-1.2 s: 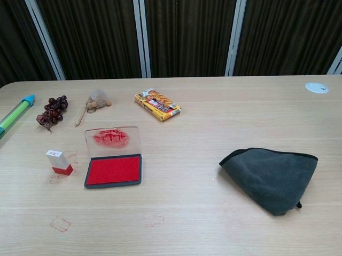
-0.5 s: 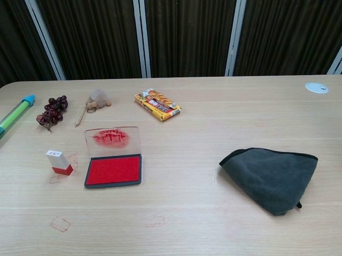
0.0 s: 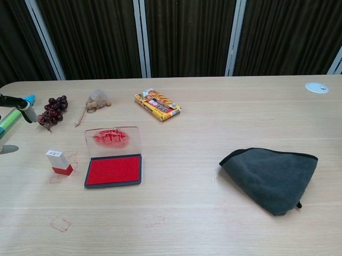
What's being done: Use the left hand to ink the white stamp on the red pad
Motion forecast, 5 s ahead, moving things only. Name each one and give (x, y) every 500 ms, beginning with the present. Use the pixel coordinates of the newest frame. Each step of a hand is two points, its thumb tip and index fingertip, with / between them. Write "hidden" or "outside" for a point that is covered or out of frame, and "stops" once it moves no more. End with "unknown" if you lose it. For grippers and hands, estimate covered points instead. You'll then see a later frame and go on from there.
white stamp with red base: (60, 163) (60, 163) (60, 163) (60, 163) (60, 163) (61, 158) (87, 142) (99, 154) (104, 161) (105, 162) (85, 150)
left robot hand: (18, 148)/(36, 121) (40, 158)/(51, 141) (51, 159)/(60, 145) (57, 162)/(63, 150) (57, 163)/(59, 153) (59, 158)/(61, 150) (85, 141)/(87, 132) (99, 152)/(100, 142) (107, 160)/(107, 151) (108, 161)/(108, 152) (87, 149)/(87, 140)

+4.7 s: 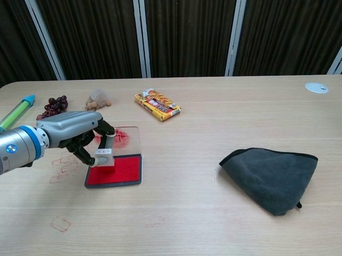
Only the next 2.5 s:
white stamp with red base: (105, 161) (72, 143) (68, 155) (67, 162) (64, 165) (63, 166)
left robot hand: (107, 160)/(107, 150) (73, 141)/(73, 132) (68, 153)/(68, 145) (64, 161)/(68, 151) (54, 161)/(65, 148) (27, 146)/(42, 117)

